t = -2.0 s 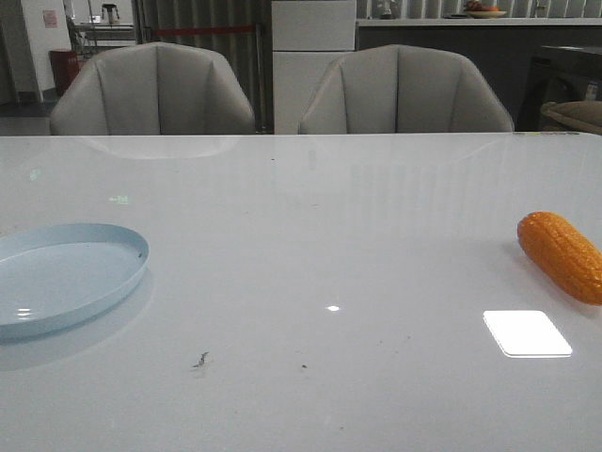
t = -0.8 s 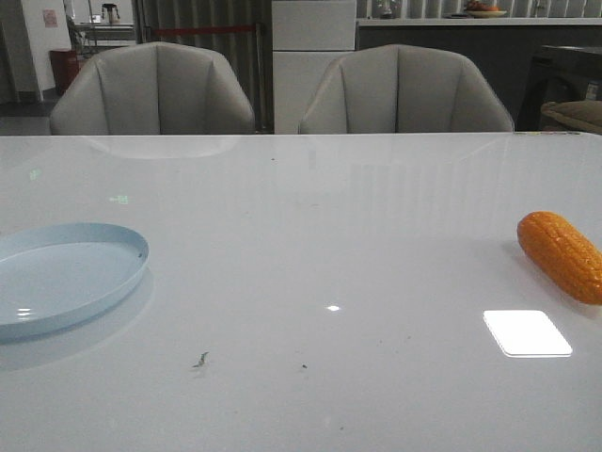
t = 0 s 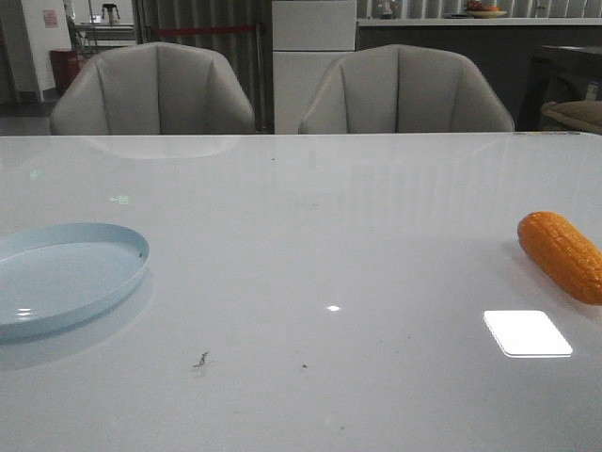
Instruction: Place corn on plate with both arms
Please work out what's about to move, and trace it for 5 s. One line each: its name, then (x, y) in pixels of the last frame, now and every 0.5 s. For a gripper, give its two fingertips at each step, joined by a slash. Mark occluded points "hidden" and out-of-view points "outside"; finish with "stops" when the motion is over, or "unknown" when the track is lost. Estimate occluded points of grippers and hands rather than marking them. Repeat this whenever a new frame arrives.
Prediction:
light blue plate: (41, 280) (41, 280) (41, 280) (41, 280) (41, 280) (41, 280) (41, 280) (40, 279) (48, 266) (83, 177) (222, 124)
robot's left gripper: outside outside outside outside outside outside outside outside outside outside (131, 79)/(141, 75)

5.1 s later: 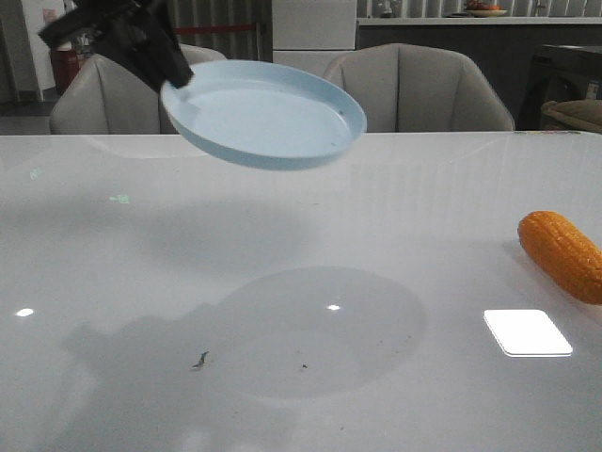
light blue plate: (263, 115) (325, 246) (329, 280) stops
orange corn cob: (566, 258) (566, 258) (566, 258) (566, 258) (566, 258) (566, 258) (566, 258) (566, 258) (568, 258) (531, 257) (439, 254)
robot's left gripper: (173, 97)/(183, 93) (248, 242)/(259, 239) (240, 258)/(259, 255) (220, 103)/(248, 102) outside outside outside outside outside outside outside
robot's right gripper: outside outside outside outside outside outside (574, 61)/outside (537, 210)/outside (534, 253)/(599, 257) (532, 240)/(581, 244) (377, 129)/(418, 130)

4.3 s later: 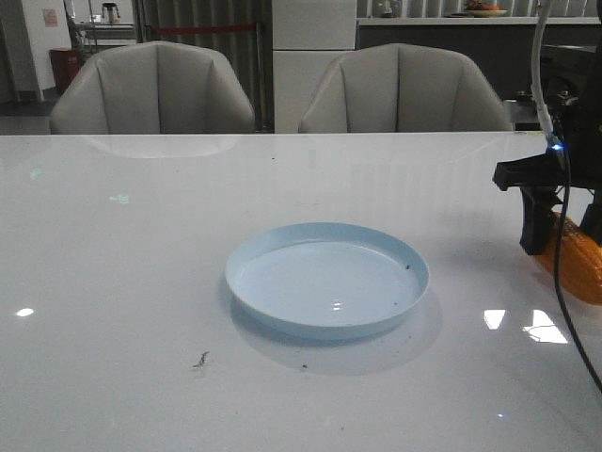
orange corn cob: (570, 258) (478, 255) (386, 252) (350, 267) stops
robot's right gripper: (541, 256)/(591, 258) (455, 153)/(497, 155) (305, 186)/(347, 183) (303, 270)/(348, 264) (272, 162)/(328, 161) outside outside outside stops

